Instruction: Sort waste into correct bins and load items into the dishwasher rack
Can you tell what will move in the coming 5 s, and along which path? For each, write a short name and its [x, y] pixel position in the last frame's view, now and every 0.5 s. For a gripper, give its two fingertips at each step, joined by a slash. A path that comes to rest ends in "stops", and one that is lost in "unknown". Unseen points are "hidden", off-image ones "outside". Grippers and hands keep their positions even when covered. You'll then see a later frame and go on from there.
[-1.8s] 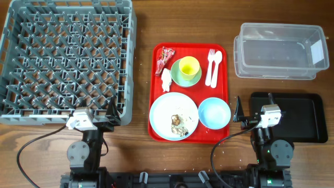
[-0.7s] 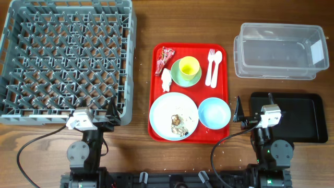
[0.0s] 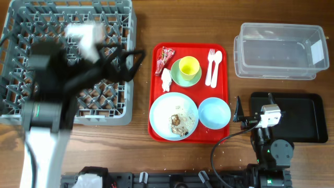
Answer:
yellow cup: [189, 68] hidden hidden hidden hidden [84, 19] [82, 27] [79, 31] [81, 26] stops
robot's left gripper: [124, 46]/[146, 53] [192, 56]/[207, 64] [196, 64]/[204, 69] [195, 70]/[197, 71] [190, 43]/[191, 43] [74, 13]/[74, 13] [77, 22]/[77, 22] [54, 32]/[52, 29] [49, 25]/[48, 24] [111, 15]/[119, 14] [83, 22]/[90, 20]

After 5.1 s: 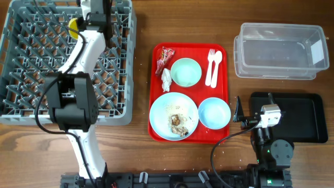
yellow cup: [79, 28] [76, 29] [73, 30] [75, 32] [84, 34] [81, 38] [75, 45] hidden hidden [73, 52] [73, 52]
robot's left gripper: [82, 23]/[89, 22] [90, 27]/[90, 27] [66, 25]/[66, 25] [74, 33]/[74, 33] [81, 29]/[81, 29] [76, 35]/[76, 33] [58, 45]/[58, 41] [91, 27]/[91, 27] [80, 36]/[80, 36] [64, 46]/[64, 46] [60, 45]/[60, 45]

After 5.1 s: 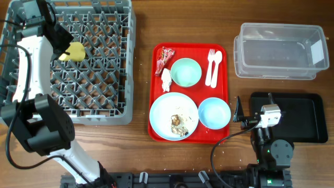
green bowl: [186, 72] [186, 72] [186, 72] [186, 72] [186, 72] hidden hidden hidden hidden [42, 45] [40, 53]
robot's left gripper: [64, 46]/[64, 46] [60, 50]/[60, 50] [63, 42]/[63, 42] [69, 39]/[72, 36] [151, 41]/[172, 40] [194, 73]/[207, 80] [200, 77]/[200, 77] [170, 26]/[170, 26] [44, 21]/[44, 21] [28, 49]/[18, 34] [12, 43]/[12, 43]

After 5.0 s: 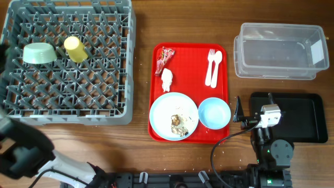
light blue bowl: [214, 113] [214, 113] [214, 113] [214, 113] [214, 113] [214, 112] [191, 68] hidden [17, 86] [24, 69] [36, 85]
robot's left gripper: [12, 43]/[12, 43] [37, 52]/[37, 52] [51, 31]/[54, 26] [188, 84]/[201, 86] [199, 99]/[211, 105] [202, 103]/[203, 103] [178, 69]/[178, 69] [15, 81]/[15, 81] [8, 97]/[8, 97] [13, 62]/[13, 62] [25, 63]/[27, 64]

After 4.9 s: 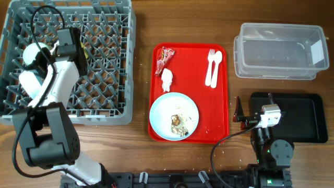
light blue bowl: [34, 86] [43, 83] [43, 83] [43, 83] hidden [59, 81] [63, 81] [70, 80] [76, 80] [76, 83] [75, 85]
robot's left gripper: [27, 69]/[27, 69] [31, 43]/[35, 45] [37, 37]/[61, 45] [69, 64]/[91, 53] [47, 82]/[53, 78] [59, 79]/[60, 79] [105, 51]/[105, 51] [82, 56]/[82, 56] [49, 72]/[50, 70] [61, 78]/[61, 78] [104, 65]/[119, 59]

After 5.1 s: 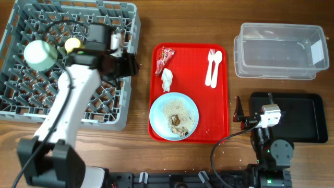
crumpled white napkin: [166, 79] [166, 79] [166, 79] [166, 79] [166, 79] [166, 79] [166, 79] [167, 79] [184, 71] [245, 39] [228, 47]
robot's left gripper: [120, 70]/[136, 66] [125, 71]/[132, 70] [129, 62]/[130, 62] [123, 69]/[138, 67] [150, 62]/[173, 62] [61, 66]/[81, 42] [59, 64]/[78, 40] [55, 66]/[73, 42] stops
robot's right gripper: [238, 97]/[268, 94] [238, 97]/[268, 94] [238, 97]/[268, 94] [238, 97]/[268, 94] [238, 97]/[268, 94] [238, 95]/[268, 91] [227, 38]/[255, 22] [159, 66]/[171, 63] [174, 74]/[174, 74] [254, 21]/[275, 39] [272, 20]/[291, 38]

